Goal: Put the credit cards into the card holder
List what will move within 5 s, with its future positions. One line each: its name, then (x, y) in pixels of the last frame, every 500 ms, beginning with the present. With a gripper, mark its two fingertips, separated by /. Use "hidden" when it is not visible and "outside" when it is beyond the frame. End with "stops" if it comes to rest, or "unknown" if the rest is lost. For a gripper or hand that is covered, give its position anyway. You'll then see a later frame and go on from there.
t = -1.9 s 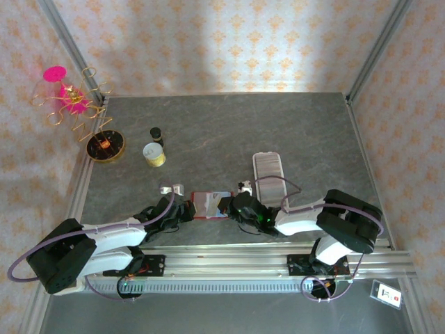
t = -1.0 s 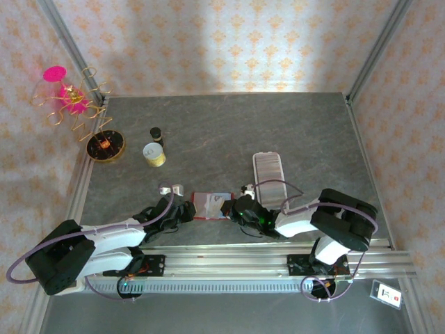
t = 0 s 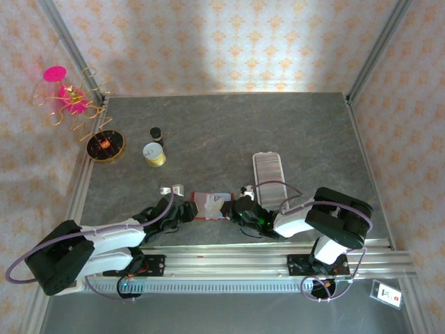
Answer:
pale credit card: (213, 206) (210, 206) (206, 207) (204, 206) stops
robot's right gripper: (222, 206)/(222, 206) (217, 207)/(217, 207) (211, 205)/(211, 205) (208, 202)/(208, 202) (208, 202)/(208, 202) (207, 202)/(209, 202) (215, 201)/(218, 202) (218, 201)/(225, 202) (219, 203)/(226, 204) (216, 204)/(226, 205) (210, 204)/(220, 205)

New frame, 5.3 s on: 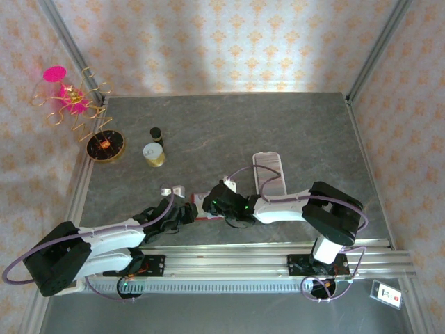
robot's right gripper: (206, 203)/(215, 205) (201, 201)/(209, 204) (198, 200)/(206, 203) (193, 198)/(201, 201) (190, 193)/(198, 196) (202, 172)/(213, 167) (237, 201)/(242, 184) (272, 200)/(275, 176) (276, 205)/(275, 181) (276, 208)/(274, 186) (276, 207)/(275, 198)

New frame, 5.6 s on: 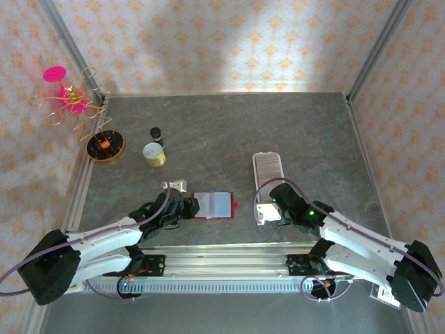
pale credit card: hidden hidden hidden (247, 172) (237, 178) (228, 189) (222, 198) (219, 199) (217, 200) stops
robot's left gripper: (195, 203)/(198, 202) (194, 203)/(197, 203) (193, 202)/(196, 202) (188, 197)/(195, 195) (181, 198)/(195, 196) (182, 199)/(198, 197) (189, 199)/(200, 198) (190, 203)/(201, 203) (192, 206)/(202, 207) stops
robot's right gripper: (276, 204)/(276, 202) (276, 202)/(276, 202) (270, 197)/(270, 197) (255, 175)/(255, 175) (243, 167)/(243, 167) (232, 195)/(232, 195) (224, 202)/(224, 202) stops

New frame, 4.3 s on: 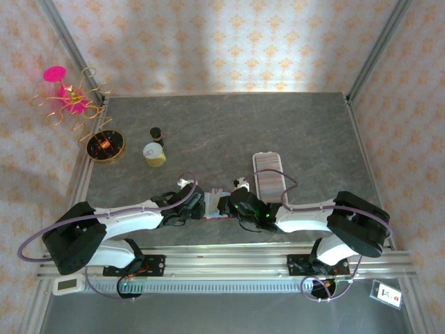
pale credit card: (216, 201) (215, 202) (215, 202) (214, 203) (213, 203) (214, 203) (214, 204) (213, 204) (210, 204) stops

